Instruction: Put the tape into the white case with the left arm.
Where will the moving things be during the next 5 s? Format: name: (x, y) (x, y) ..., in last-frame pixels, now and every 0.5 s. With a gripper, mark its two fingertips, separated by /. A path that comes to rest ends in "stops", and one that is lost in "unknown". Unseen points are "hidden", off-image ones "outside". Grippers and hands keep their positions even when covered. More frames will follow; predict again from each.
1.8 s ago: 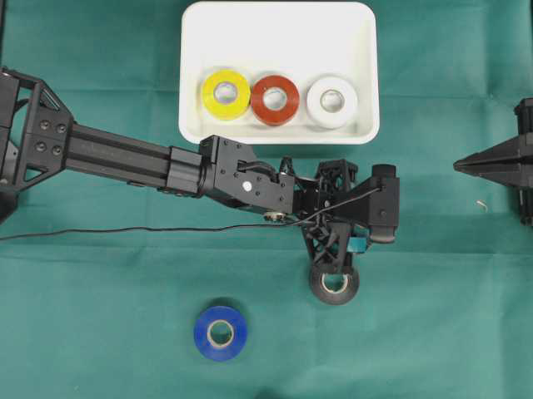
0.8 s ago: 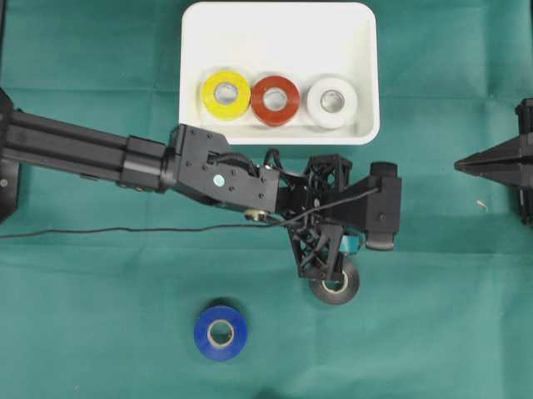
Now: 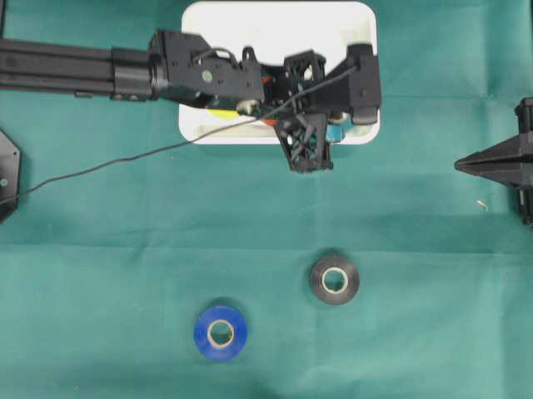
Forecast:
robot's left gripper: (345, 121)/(346, 135) (344, 76)/(345, 90) (341, 65)/(342, 79) (334, 54)/(337, 105) (328, 79)/(327, 134) (291, 144)/(281, 204) (239, 157)/(229, 218) (196, 157)/(185, 218) (188, 157)/(177, 218) (216, 162)/(205, 223) (267, 187)/(254, 245)

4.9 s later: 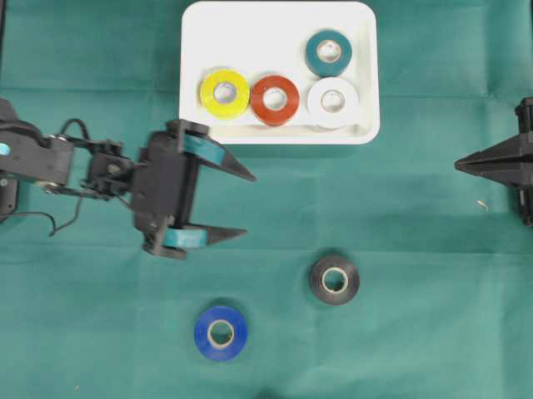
black tape roll: (334, 280) (334, 280) (334, 280) (334, 280) (334, 280) (334, 280) (334, 277) (327, 275) (305, 275) (293, 273) (281, 204)
robot's left gripper: (255, 177)/(243, 236) (301, 215)/(285, 272) (336, 234)/(326, 289) (342, 238)/(334, 291) (341, 240)/(335, 290) (345, 232)/(340, 280) (343, 249)/(342, 264) (333, 248)/(332, 262) (317, 251)/(314, 268) (303, 246)/(300, 263) (286, 182)/(286, 198)

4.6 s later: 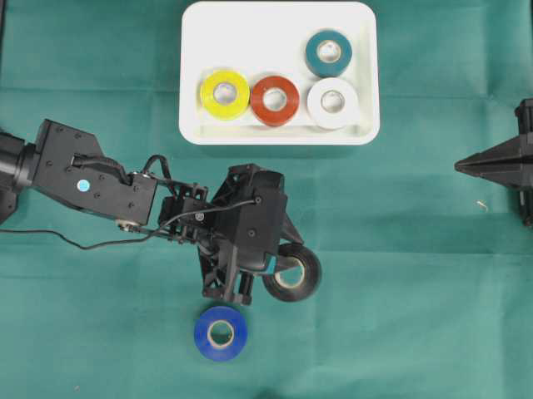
black tape roll: (291, 273) (278, 188) (273, 134) (269, 86) (274, 68) (274, 62) stops
robot's left gripper: (302, 245)/(298, 262) (284, 165)/(284, 181) (275, 104)/(275, 119) (269, 56)/(271, 70) (276, 43)/(278, 57) (269, 19)/(277, 74) (258, 44)/(263, 100) (255, 122)/(250, 183) (238, 193)/(221, 254) (228, 220)/(207, 280) (190, 208)/(168, 269)

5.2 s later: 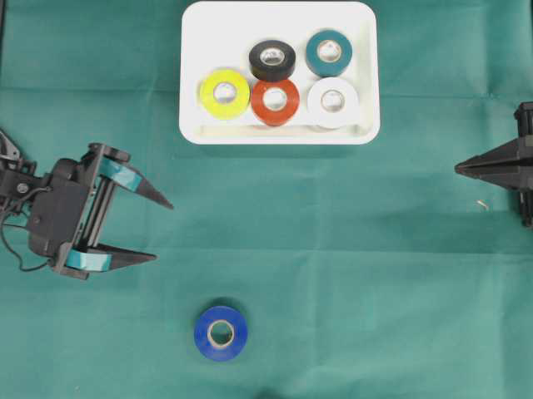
blue tape roll: (221, 333) (221, 333) (221, 333) (221, 333) (221, 333) (221, 333) (221, 333) (221, 332) (223, 325) (205, 328) (199, 293)
robot's left gripper: (172, 204)/(151, 265) (166, 210)/(143, 271) (187, 255)/(157, 312) (216, 280)/(189, 337) (238, 276)/(215, 331) (241, 278)/(220, 333) (244, 282)/(225, 336) (244, 282)/(225, 335) (235, 301)/(229, 317) (220, 306)/(213, 323) (212, 274)/(205, 291)

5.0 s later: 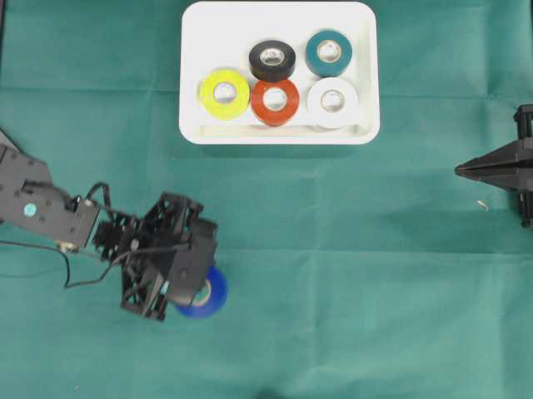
blue tape roll: (199, 291) (223, 209) (239, 119) (239, 76) (235, 50) (229, 42) (226, 47) stops
robot's left gripper: (212, 270)/(206, 287) (234, 185)/(230, 203) (244, 95)/(246, 112) (229, 32)/(234, 47) (230, 22)/(236, 37) (214, 2)/(235, 51) (205, 22)/(223, 74) (207, 92)/(214, 150) (213, 150)/(207, 211) (209, 164)/(199, 227) (179, 155)/(168, 221)

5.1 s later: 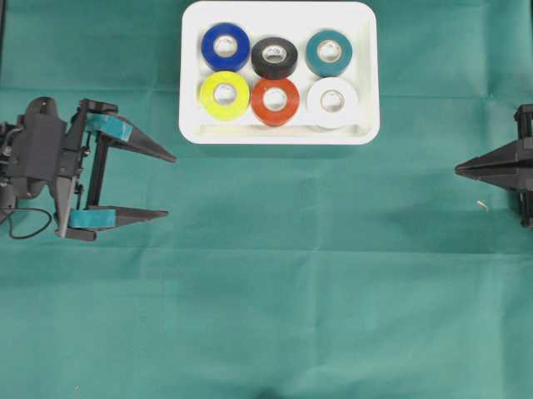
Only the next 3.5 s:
robot's left gripper: (172, 154)/(161, 220) (129, 143)/(118, 210) (101, 142)/(89, 209) (84, 138)/(73, 204) (73, 130)/(65, 195) (72, 131)/(66, 194) (73, 130)/(68, 192) unknown

